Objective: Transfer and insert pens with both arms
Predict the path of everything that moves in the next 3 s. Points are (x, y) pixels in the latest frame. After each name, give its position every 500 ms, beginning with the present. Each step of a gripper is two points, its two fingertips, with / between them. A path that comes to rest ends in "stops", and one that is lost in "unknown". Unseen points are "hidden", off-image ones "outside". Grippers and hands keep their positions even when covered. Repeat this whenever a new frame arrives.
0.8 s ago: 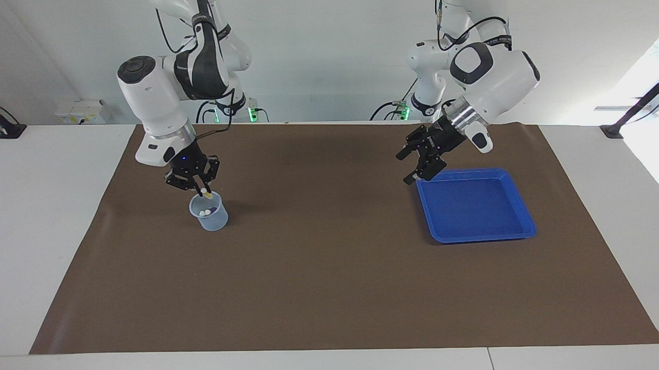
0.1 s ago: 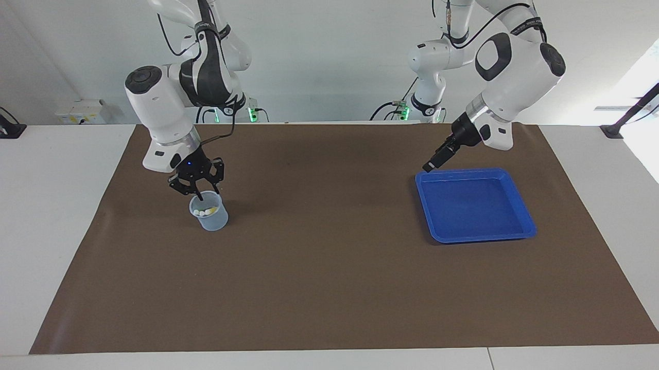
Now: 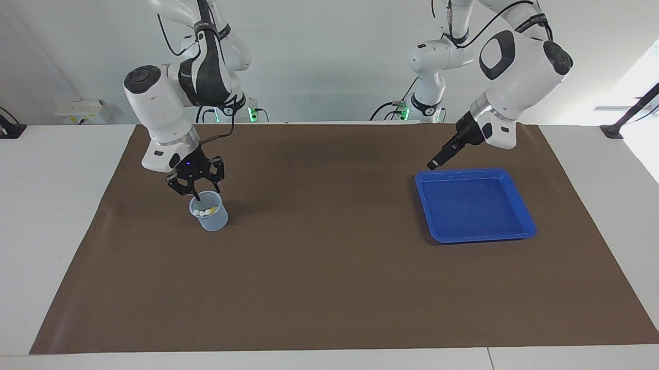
robot's left gripper: (432, 167)/(445, 153) (465, 146)/(490, 139) (489, 114)/(522, 113) (480, 119)/(514, 120) stops
robot's right gripper: (200, 198)/(217, 191) (154, 157)/(191, 144) (144, 129)/(183, 118) (146, 126)/(186, 117) (130, 125)/(169, 118) stops

